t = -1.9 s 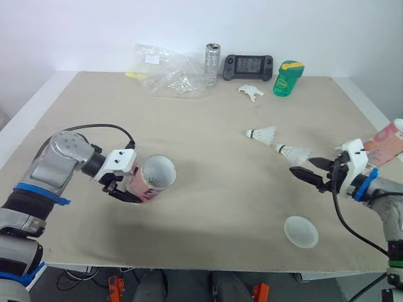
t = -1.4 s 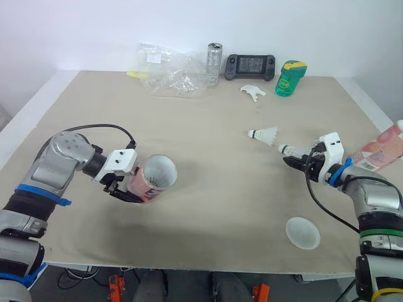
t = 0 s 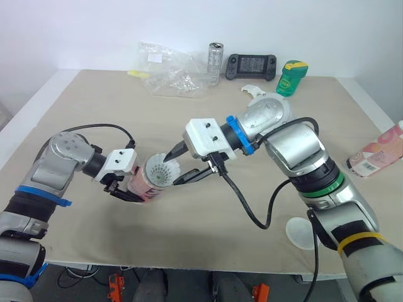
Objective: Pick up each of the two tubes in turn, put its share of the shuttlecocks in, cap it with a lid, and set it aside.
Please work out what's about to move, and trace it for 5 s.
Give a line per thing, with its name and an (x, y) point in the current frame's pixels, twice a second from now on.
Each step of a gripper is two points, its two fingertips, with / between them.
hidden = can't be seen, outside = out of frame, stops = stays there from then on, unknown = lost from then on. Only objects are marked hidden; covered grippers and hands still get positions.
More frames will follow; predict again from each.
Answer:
white shuttlecock: (161, 171) (155, 176) stops
white shuttlecock: hidden hidden (263, 133) (258, 122) (235, 114) (222, 120) (216, 127) (223, 132) (229, 138) (239, 142) (250, 141)
right gripper: (173, 184)/(163, 161) (223, 157)/(223, 133) (259, 144)/(272, 132) (253, 141)/(266, 132) (257, 135)/(270, 127) (245, 135)/(258, 125) (232, 135)/(243, 124) (231, 145)/(242, 133) (230, 154)/(240, 141) (235, 160)/(244, 147) (246, 155)/(255, 144)

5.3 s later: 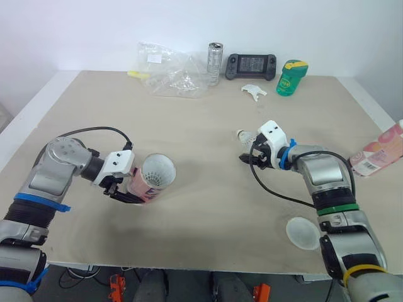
pink tube with purple markings: (151, 178) (151, 178) (152, 178) (152, 179) (153, 177) (157, 176) (165, 177) (173, 178) (181, 178) (190, 179) (192, 182)
white shuttlecock: (249, 140) (256, 134) (258, 133) (203, 154) (176, 164) (163, 170) (170, 169) (176, 169) (183, 168) (190, 167) (192, 171)
left gripper: (145, 202)/(144, 175) (145, 202)/(144, 175) (147, 202)/(146, 175) (144, 201)/(144, 174) (145, 200)/(144, 173) (150, 199)/(149, 173) (161, 201)/(159, 175) (173, 202)/(169, 177) (184, 203)/(179, 179) (196, 204)/(190, 181) (199, 207)/(192, 183)
right gripper: (239, 157)/(250, 145) (242, 148)/(254, 138) (248, 140)/(254, 132) (201, 167)/(207, 158) (188, 183)/(180, 154) (190, 194)/(173, 154) (214, 199)/(198, 161) (238, 204)/(222, 169) (262, 209)/(246, 176) (286, 215)/(270, 184) (295, 221)/(285, 200)

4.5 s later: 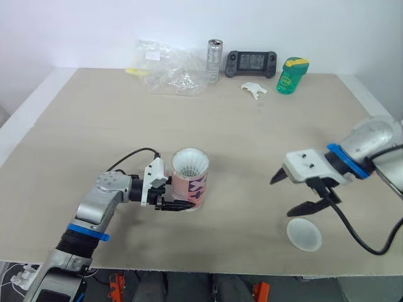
pink tube with purple markings: (190, 179) (192, 182) (193, 183) (194, 182) (194, 182) (195, 181) (196, 181) (198, 182) (195, 183) (192, 185) (191, 185)
round white plastic lid: (302, 233) (304, 231) (283, 216) (247, 192) (211, 168) (196, 161) (198, 165) (201, 167) (198, 169) (195, 170) (194, 171)
right gripper: (286, 215)/(270, 184) (295, 221)/(285, 200) (277, 208)/(271, 194) (241, 182)/(237, 171) (205, 157)/(203, 149) (190, 150)/(189, 143) (193, 154)/(191, 147) (196, 156)/(195, 150) (200, 154)/(198, 147) (203, 153)/(200, 145) (192, 168)/(190, 163)

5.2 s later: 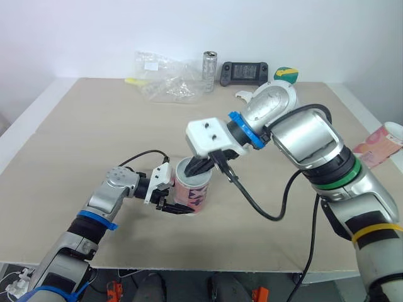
pink tube with purple markings: (191, 186) (191, 185) (195, 179) (190, 176) (184, 173) (181, 170) (182, 168) (183, 166) (232, 159) (281, 152) (331, 145)
round white plastic lid: (193, 171) (194, 169) (197, 163) (191, 159) (184, 156) (180, 152) (182, 149) (183, 145) (238, 139) (294, 133) (349, 126)
left gripper: (195, 211)/(191, 186) (195, 210)/(191, 185) (199, 209)/(194, 181) (183, 207)/(175, 177) (163, 204)/(150, 173) (152, 201)/(137, 169) (157, 199)/(142, 168) (161, 198)/(147, 167) (169, 190)/(155, 162) (177, 182)/(164, 158) (185, 174)/(172, 154)
right gripper: (186, 176)/(184, 172) (194, 164)/(190, 150) (223, 201)/(224, 172) (215, 207)/(218, 177) (197, 205)/(203, 178) (185, 201)/(192, 177) (181, 194)/(188, 173) (176, 187)/(184, 169) (217, 183)/(228, 167) (258, 178)/(272, 164) (299, 174)/(316, 162)

